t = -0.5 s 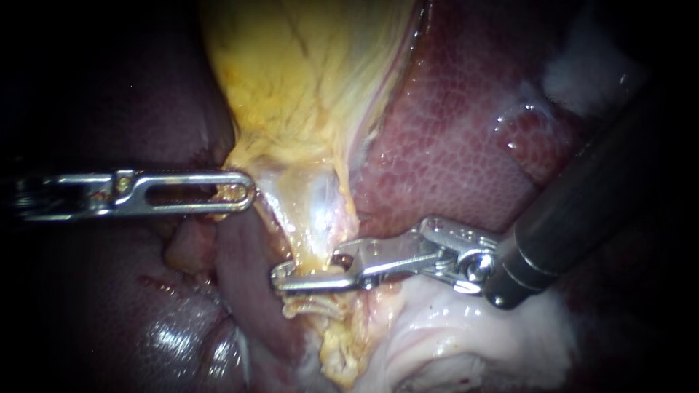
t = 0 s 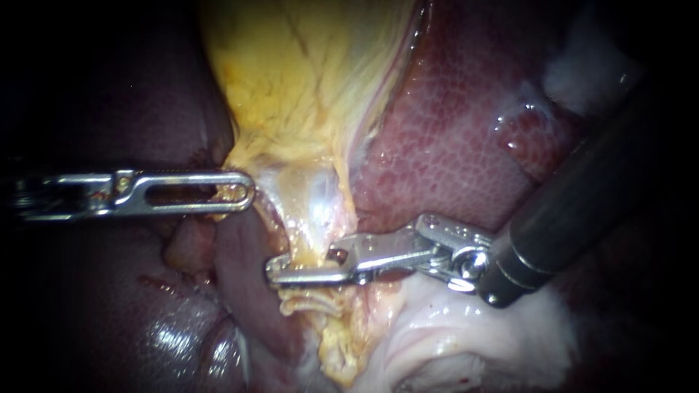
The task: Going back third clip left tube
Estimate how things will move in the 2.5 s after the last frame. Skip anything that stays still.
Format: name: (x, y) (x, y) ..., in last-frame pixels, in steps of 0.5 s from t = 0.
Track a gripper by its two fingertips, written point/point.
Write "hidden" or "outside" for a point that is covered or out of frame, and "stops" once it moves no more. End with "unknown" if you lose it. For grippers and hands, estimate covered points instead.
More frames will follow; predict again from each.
white surgical clip: (306, 269) (314, 260) (322, 252) (328, 252) (333, 258) (337, 262)
yellow gallbladder with ducts: (312, 117) (313, 117) (313, 117) (319, 118) (329, 120) (336, 122)
left gripper: (255, 189)/(251, 195) (255, 189)/(251, 195) (255, 189)/(251, 195) (271, 193)/(268, 199) (299, 201)/(295, 206) (321, 206)/(317, 212)
right gripper: (269, 277)/(272, 261) (292, 276)/(302, 245) (316, 275)/(331, 228) (354, 266)/(363, 212) (400, 252)/(398, 195) (438, 240)/(425, 182)

